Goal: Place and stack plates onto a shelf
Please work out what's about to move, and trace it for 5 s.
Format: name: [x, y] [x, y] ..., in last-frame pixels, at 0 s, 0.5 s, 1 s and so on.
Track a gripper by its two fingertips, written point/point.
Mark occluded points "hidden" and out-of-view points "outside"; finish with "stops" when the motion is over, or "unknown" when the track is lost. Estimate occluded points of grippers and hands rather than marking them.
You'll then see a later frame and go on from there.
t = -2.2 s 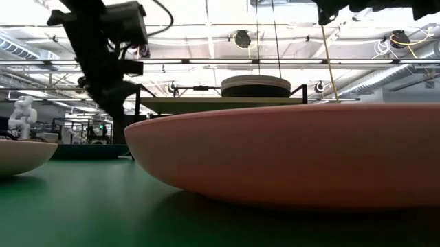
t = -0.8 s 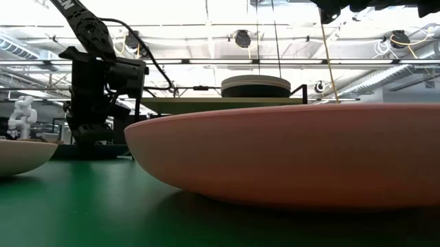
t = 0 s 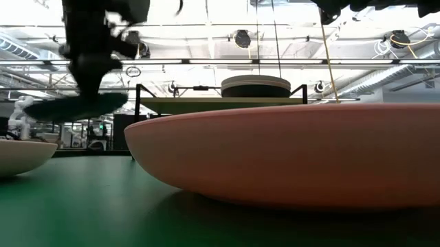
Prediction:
dark green plate: [76, 108] [134, 58] [183, 67] [184, 87] stops
robot's left gripper: [91, 106]/[91, 106] [139, 44]/[139, 44] [176, 71]/[176, 71] [178, 93]/[177, 94] [175, 92]/[174, 94] [172, 75]/[170, 78] [169, 33]/[167, 33] [134, 43]/[125, 38] [152, 42]/[146, 35] outside outside
robot's right gripper: outside outside outside outside outside outside outside outside [325, 35]/[316, 42] [407, 107]/[391, 110] [437, 141]/[419, 140]

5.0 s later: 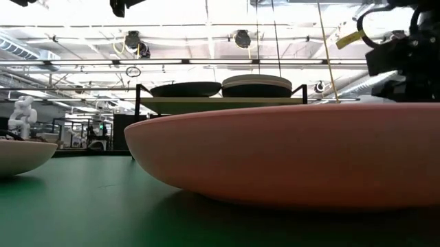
magenta plate: hidden hidden hidden hidden hidden [314, 75] [270, 77] [226, 78] [191, 80] [190, 83] [189, 86]
robot's left gripper: outside outside outside outside outside outside outside outside outside outside [151, 6]/outside
robot's right gripper: [437, 141]/[419, 140] [439, 142]/[422, 142] [439, 129]/[422, 130] outside/[428, 152] [436, 151]/[435, 151] [343, 53]/[343, 53] [243, 12]/[243, 12] [201, 52]/[201, 52] [200, 81]/[200, 81] [200, 76]/[200, 73] outside

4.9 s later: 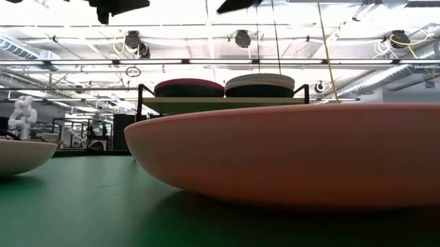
salmon pink plate: [297, 156] [297, 156] [297, 156] [297, 156] [297, 156] [297, 156] [297, 156] [297, 156] [300, 155] [309, 155] [206, 86]
robot's left gripper: [151, 1]/outside [152, 48]/[150, 39] [163, 78]/[162, 66] [186, 95]/[185, 77] [177, 125]/[177, 109] [179, 130]/[180, 113] [176, 129]/[176, 112] [177, 128]/[178, 110] [180, 155]/[182, 138] [199, 160]/[202, 143] [195, 157]/[195, 156]
robot's right gripper: [222, 11]/[222, 12] outside outside outside outside outside outside stops

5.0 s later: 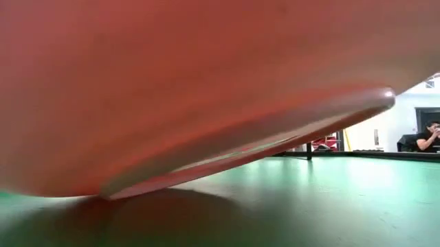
salmon pink plate: [206, 86] [193, 25] [184, 22] [200, 37] [195, 53] [191, 65] [190, 76] [189, 80] stops
robot's left gripper: [195, 157]/[195, 156] [182, 62]/[182, 61] [160, 37]/[160, 36] [179, 43]/[179, 43] [171, 57]/[171, 57] [167, 66]/[168, 66] [169, 81]/[171, 80] [165, 71]/[172, 67] [139, 34]/[142, 27] [79, 91]/[74, 79] [21, 144]/[12, 136]

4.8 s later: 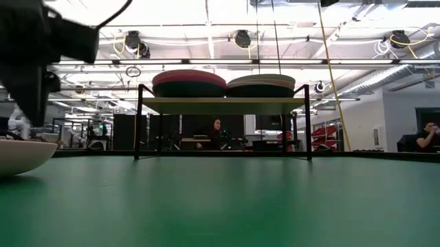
beige plate: [18, 157] [18, 157] [24, 153] [69, 129] [169, 38] [190, 60] [188, 75] stops
robot's left gripper: [40, 126]/[32, 117] [4, 162]/outside outside [60, 124]/[60, 123] [151, 38]/[152, 37] [166, 65]/[167, 65] [163, 64]/[169, 59] outside outside [121, 16]/[121, 16] [122, 40]/[122, 40]
robot's right gripper: outside outside outside outside outside outside outside outside outside outside [342, 36]/[342, 36]

